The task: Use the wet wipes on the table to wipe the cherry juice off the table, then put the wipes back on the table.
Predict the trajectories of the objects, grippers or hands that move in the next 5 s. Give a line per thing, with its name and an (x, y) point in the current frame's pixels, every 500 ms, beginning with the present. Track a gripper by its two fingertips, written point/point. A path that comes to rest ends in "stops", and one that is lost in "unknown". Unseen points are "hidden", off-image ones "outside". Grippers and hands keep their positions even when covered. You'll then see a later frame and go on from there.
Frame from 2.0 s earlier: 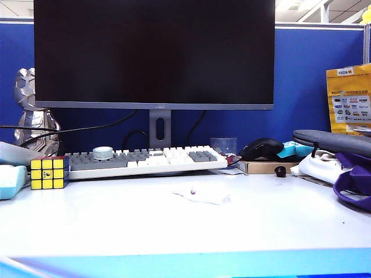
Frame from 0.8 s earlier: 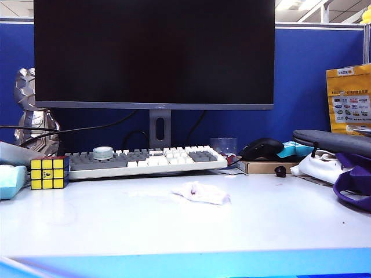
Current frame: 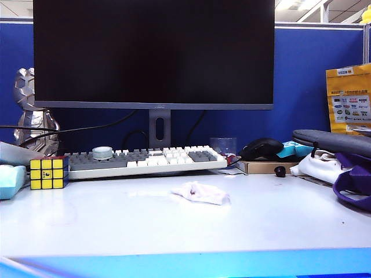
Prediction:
white wet wipe: (201, 193) (201, 193) (201, 193) (201, 193) (201, 193) (201, 193) (201, 193) (201, 193) (201, 193) (201, 193) (183, 192)
robot's left gripper: outside outside (110, 11)/(111, 9) (194, 118)/(195, 117) (205, 169)/(207, 169) (209, 145)/(224, 144) (202, 167)/(223, 166) (195, 167)/(233, 165) (197, 179)/(229, 179) (200, 195)/(225, 196) (191, 204)/(192, 204)

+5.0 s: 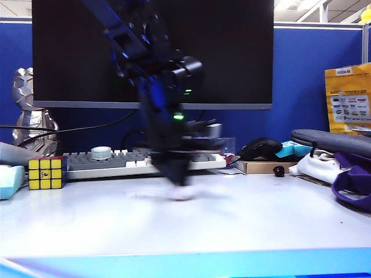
white wet wipe: (182, 192) (92, 190) (149, 196) (164, 197) (66, 195) (52, 202) hidden (82, 195) (67, 205) (58, 208) (65, 202)
robot's left gripper: (183, 204)/(184, 204) (89, 206)/(90, 206) (204, 225)/(206, 225) (168, 216)/(169, 216) (52, 214)/(53, 214) (35, 233)/(36, 234) outside (59, 203)/(61, 203) (71, 220)/(72, 220) (51, 225)/(52, 225) (68, 213)/(69, 213)

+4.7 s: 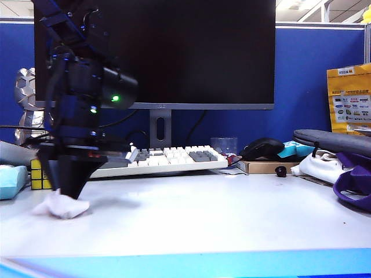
white wet wipe: (63, 206) (67, 199) (57, 207) (74, 202) (106, 183) (97, 177) (111, 181) (124, 181) (97, 182) (152, 193) (204, 198)
robot's left gripper: (62, 221)/(64, 222) (67, 212)/(68, 212) (72, 231)/(73, 231) (24, 230)/(25, 230) (130, 183)/(132, 183) (96, 182)/(97, 182) (92, 196)/(94, 196) (180, 199)/(181, 198) (81, 194)/(82, 195) (176, 204)/(177, 204) (221, 218)/(223, 218)

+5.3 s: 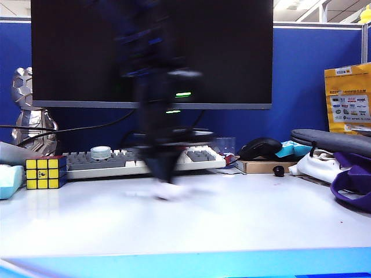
white wet wipe: (169, 191) (215, 149) (269, 119) (274, 151) (268, 165) (250, 183) (171, 184) (128, 182) (179, 183) (211, 171) (208, 195)
robot's left gripper: (171, 204)/(172, 204) (218, 157)/(219, 157) (281, 125)/(282, 124) (285, 157)/(286, 156) (281, 169)/(282, 169) (258, 194)/(259, 194) (173, 193)/(174, 193) (118, 191)/(120, 192) (185, 206)/(186, 206) (216, 169)/(227, 165) (200, 167)/(217, 163)

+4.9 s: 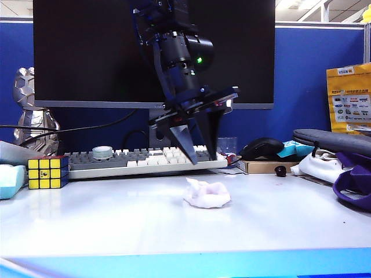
robot's left gripper: (199, 170)/(218, 165) (206, 91)/(206, 91) outside outside outside outside outside outside outside outside outside

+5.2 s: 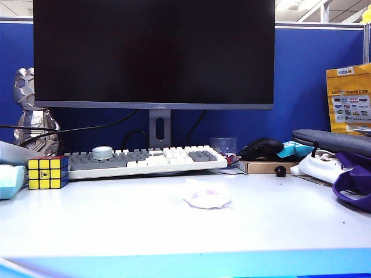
white wet wipe: (208, 195) (208, 195) (208, 195) (208, 195) (208, 195) (208, 195) (208, 195) (207, 194) (231, 189) (267, 181) (254, 178)
robot's right gripper: outside outside outside (267, 33)/(267, 34) (207, 64)/(207, 65) (212, 126)/(213, 126) (191, 166)/(215, 170) (201, 203)/(212, 204) (237, 198)/(238, 198) (289, 188)/(290, 187) (256, 187)/(256, 187)

